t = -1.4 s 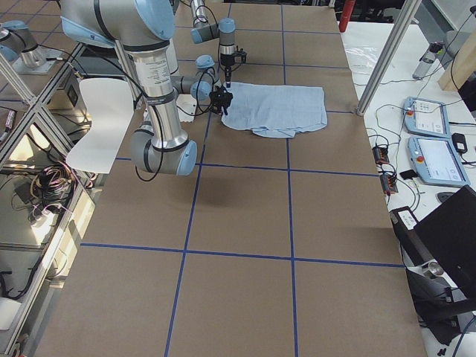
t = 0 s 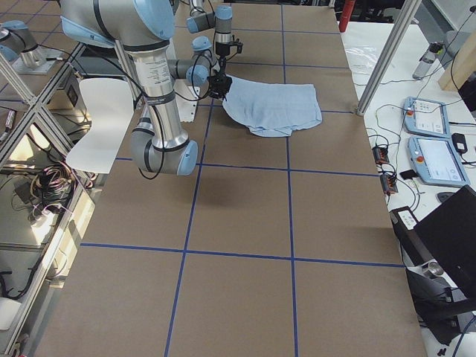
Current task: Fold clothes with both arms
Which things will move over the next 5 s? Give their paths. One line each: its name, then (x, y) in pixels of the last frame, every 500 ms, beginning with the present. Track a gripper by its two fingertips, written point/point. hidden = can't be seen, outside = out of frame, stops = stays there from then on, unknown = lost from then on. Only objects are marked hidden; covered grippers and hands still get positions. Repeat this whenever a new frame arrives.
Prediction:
light blue shirt: (271, 106) (261, 106) (255, 105) (260, 106) (265, 107) (269, 108) stops
robot's left gripper: (222, 79)/(221, 79) (212, 63)/(212, 63) (231, 66)/(231, 66) (260, 73)/(260, 73) (274, 78)/(274, 78) (283, 78)/(283, 78) (285, 82)/(285, 82) (286, 76)/(286, 82) (282, 73)/(282, 81) (281, 74)/(280, 81) (280, 48)/(276, 56)
robot's right gripper: (224, 100)/(224, 101) (214, 88)/(214, 88) (231, 91)/(230, 92) (262, 97)/(262, 97) (279, 101)/(279, 101) (284, 103)/(284, 104) (286, 107)/(285, 108) (291, 101)/(287, 108) (289, 103)/(284, 114) (291, 109)/(288, 120) (298, 129)/(301, 143)

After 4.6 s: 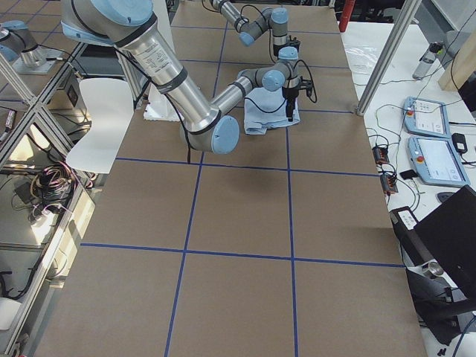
robot's left gripper: (282, 71)/(280, 79) (280, 41)/(275, 49) (282, 3)/(275, 12) outside outside outside stops
robot's right gripper: (293, 110)/(291, 122) (297, 135)/(301, 150) (276, 178)/(285, 197) (242, 216)/(248, 240) (234, 222)/(238, 247) (233, 223)/(237, 248) stops

